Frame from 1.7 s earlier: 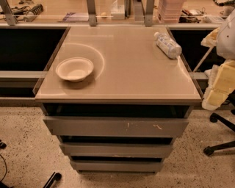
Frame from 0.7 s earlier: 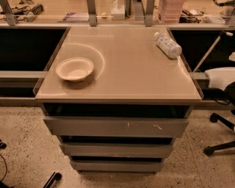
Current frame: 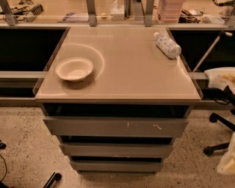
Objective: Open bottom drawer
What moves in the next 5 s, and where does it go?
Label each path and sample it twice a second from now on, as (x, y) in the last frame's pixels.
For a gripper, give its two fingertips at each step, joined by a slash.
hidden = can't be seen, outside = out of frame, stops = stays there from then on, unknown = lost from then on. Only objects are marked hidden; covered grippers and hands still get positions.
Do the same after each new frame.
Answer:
white gripper with yellow fingers: (219, 75)/(219, 171) (198, 92)/(197, 184) (186, 100)/(183, 187) (168, 111)/(165, 187) (148, 143)/(147, 187) (141, 165)/(141, 187) (141, 165)/(140, 187) (141, 167)/(139, 187) (142, 165)/(139, 187) (143, 164)/(139, 187) (143, 166)/(137, 187)

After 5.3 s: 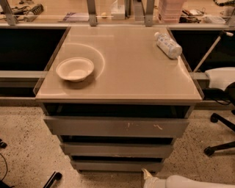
white gripper with yellow fingers: (142, 169)/(135, 187) (141, 168)/(133, 187) (140, 168)/(131, 187) (139, 166)/(128, 187) (138, 161)/(124, 187) (141, 159)/(124, 182) (139, 158)/(122, 180) (131, 159)/(119, 176) (129, 162)/(122, 170) (127, 162)/(122, 170) (124, 163)/(122, 171)

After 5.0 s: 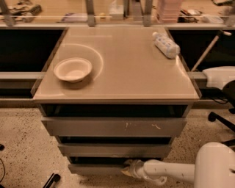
grey drawer: (116, 166) (116, 167) (116, 168) (116, 169) (116, 170) (116, 171) (116, 171) (116, 172) (117, 173) stops
white gripper with yellow fingers: (124, 163)/(122, 171) (125, 165)/(122, 173) (125, 167)/(122, 175) (125, 170)/(122, 178) (126, 172)/(123, 180) (126, 173)/(123, 181) (126, 175)/(124, 183) (127, 178)/(124, 186) (126, 180)/(124, 187) (126, 182)/(124, 187) (126, 184)/(123, 187)

